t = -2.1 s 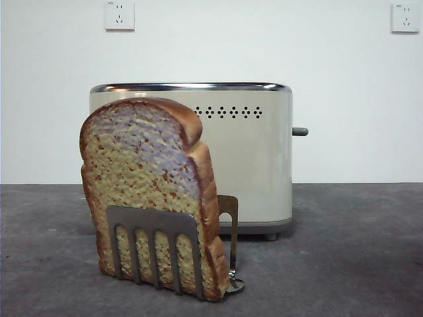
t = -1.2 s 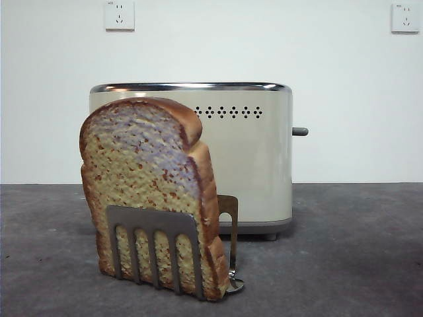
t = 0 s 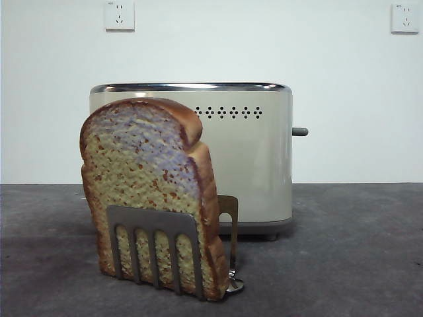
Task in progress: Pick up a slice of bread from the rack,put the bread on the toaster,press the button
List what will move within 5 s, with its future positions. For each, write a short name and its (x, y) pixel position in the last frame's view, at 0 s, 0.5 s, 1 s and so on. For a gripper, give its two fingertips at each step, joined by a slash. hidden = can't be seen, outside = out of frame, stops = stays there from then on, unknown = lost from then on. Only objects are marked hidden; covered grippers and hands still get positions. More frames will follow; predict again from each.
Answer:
slice of bread: (154, 197) (154, 197) (154, 197) (154, 197) (156, 196) (152, 148) (155, 14) (177, 3) (178, 34) (188, 76) (182, 96)
left gripper: outside outside (138, 20)/(154, 14) (125, 88)/(160, 74) (129, 125)/(149, 112) (123, 88)/(134, 77) outside outside (169, 1)/(174, 0) (182, 40)/(185, 39) (172, 37)/(177, 37)

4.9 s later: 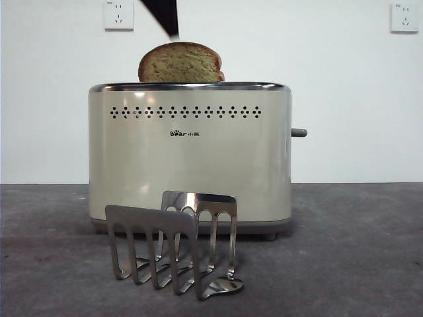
slice of bread: (182, 96) (182, 96) (182, 96) (183, 108) hidden hidden hidden hidden hidden (181, 95) (181, 95)
gray toaster lever: (300, 133) (300, 133) (300, 133) (300, 144) (300, 165) (299, 176) (300, 177) (300, 178) (300, 168) (300, 132) (300, 132)
right gripper: outside (325, 34)/(323, 29) (307, 93)/(305, 89) (298, 133)/(296, 129) (294, 159)/(292, 155) (294, 170)/(291, 167) (296, 172)/(294, 169) (298, 173)/(295, 169) (298, 155)/(295, 151) (312, 89)/(310, 86) outside

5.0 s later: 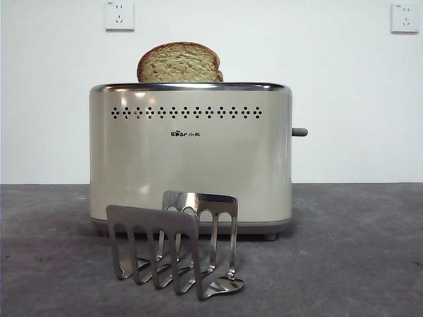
right gripper: outside outside outside outside (415, 38)/(412, 35) (409, 35)/(406, 32) (406, 33)/(403, 30) (407, 33)/(403, 30) outside outside outside

